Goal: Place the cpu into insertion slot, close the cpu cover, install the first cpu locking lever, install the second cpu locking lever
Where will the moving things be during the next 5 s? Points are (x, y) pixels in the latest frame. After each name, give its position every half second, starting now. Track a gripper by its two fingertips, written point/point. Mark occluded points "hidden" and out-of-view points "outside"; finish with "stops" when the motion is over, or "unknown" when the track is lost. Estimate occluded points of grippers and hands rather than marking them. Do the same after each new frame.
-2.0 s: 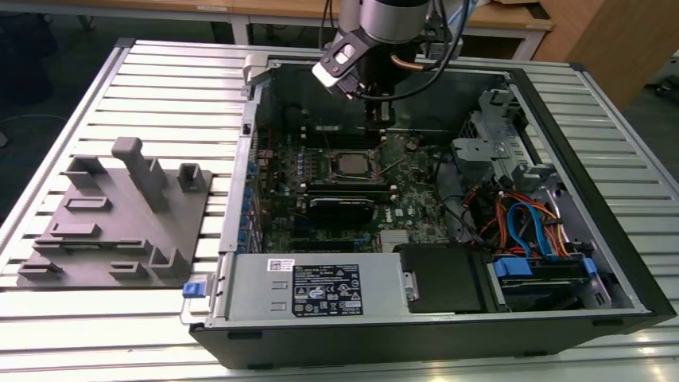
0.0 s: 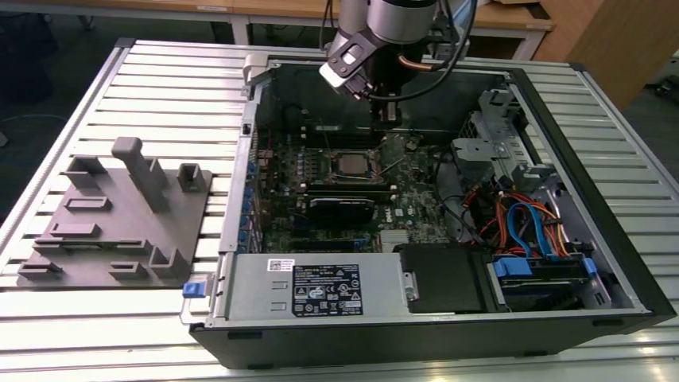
gripper: (376, 144)/(376, 144) (378, 144)/(378, 144) (379, 145)/(379, 144) (379, 145)/(379, 144) (379, 144)/(379, 144) (380, 144)/(380, 144) (387, 144)/(387, 144) (388, 144)/(388, 144) (388, 144)/(388, 144) (390, 144)/(390, 144) (400, 144)/(400, 144)

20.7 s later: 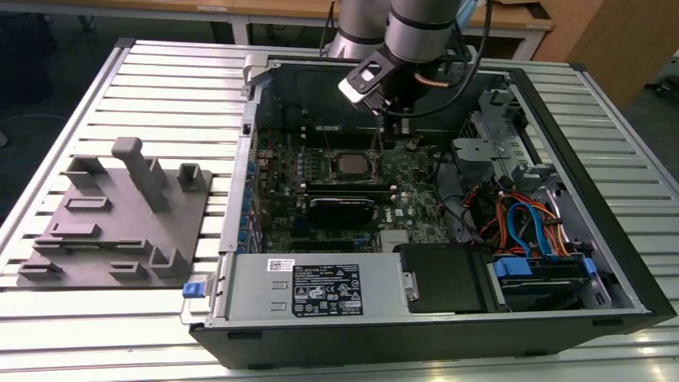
metal CPU socket cover: (377, 150) (368, 155) (360, 159) (353, 163) stops
gripper: (386, 154)/(386, 154) (385, 154)/(385, 154) (385, 154)/(385, 154) (384, 154)/(384, 154) (377, 155)/(377, 155) (368, 157)/(368, 157) (367, 157)/(367, 157) (367, 157)/(367, 157) (364, 157)/(364, 157) (362, 157)/(362, 157) (359, 158)/(359, 157)

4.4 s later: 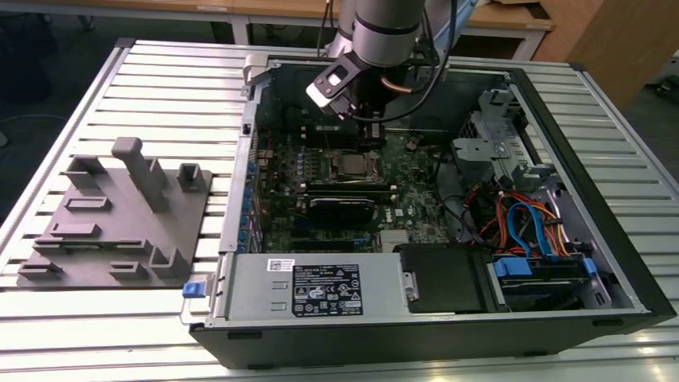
gripper: (363, 157)/(363, 157) (359, 158)/(359, 157) (359, 158)/(359, 158) (356, 158)/(356, 158) (349, 160)/(349, 160) (347, 164)/(347, 164) (346, 166)/(346, 166) stops

